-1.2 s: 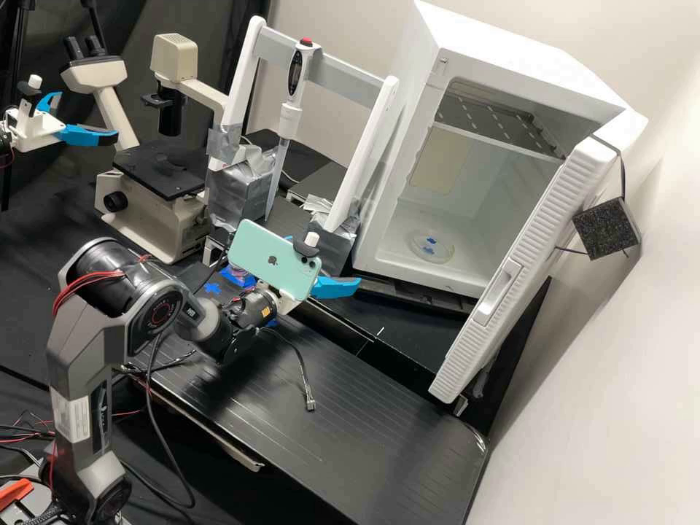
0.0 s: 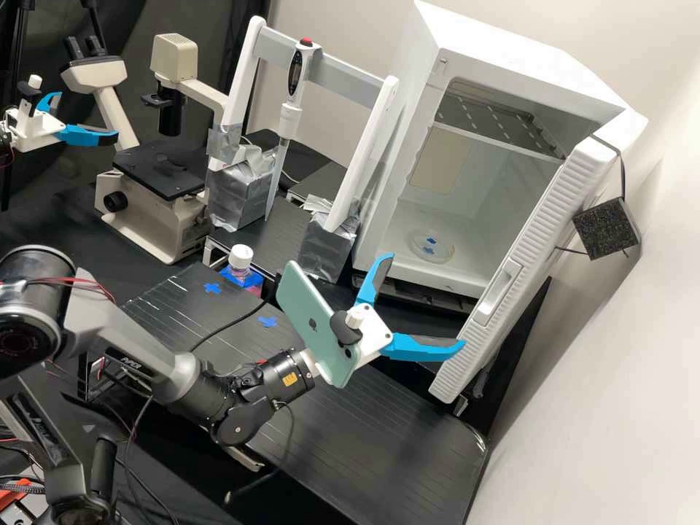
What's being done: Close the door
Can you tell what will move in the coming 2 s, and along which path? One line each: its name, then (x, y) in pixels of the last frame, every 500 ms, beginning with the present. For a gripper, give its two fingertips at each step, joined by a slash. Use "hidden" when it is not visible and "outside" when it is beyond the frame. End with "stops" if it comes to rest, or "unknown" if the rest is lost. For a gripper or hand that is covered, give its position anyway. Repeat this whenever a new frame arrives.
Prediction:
white incubator door: (542, 249) (542, 249) (533, 241) (510, 221) (497, 206)
robot's right gripper: (454, 346)/(375, 251) (505, 361)/(426, 270) (504, 357)/(425, 267) (441, 289)/(348, 218) (413, 241)/(312, 182)

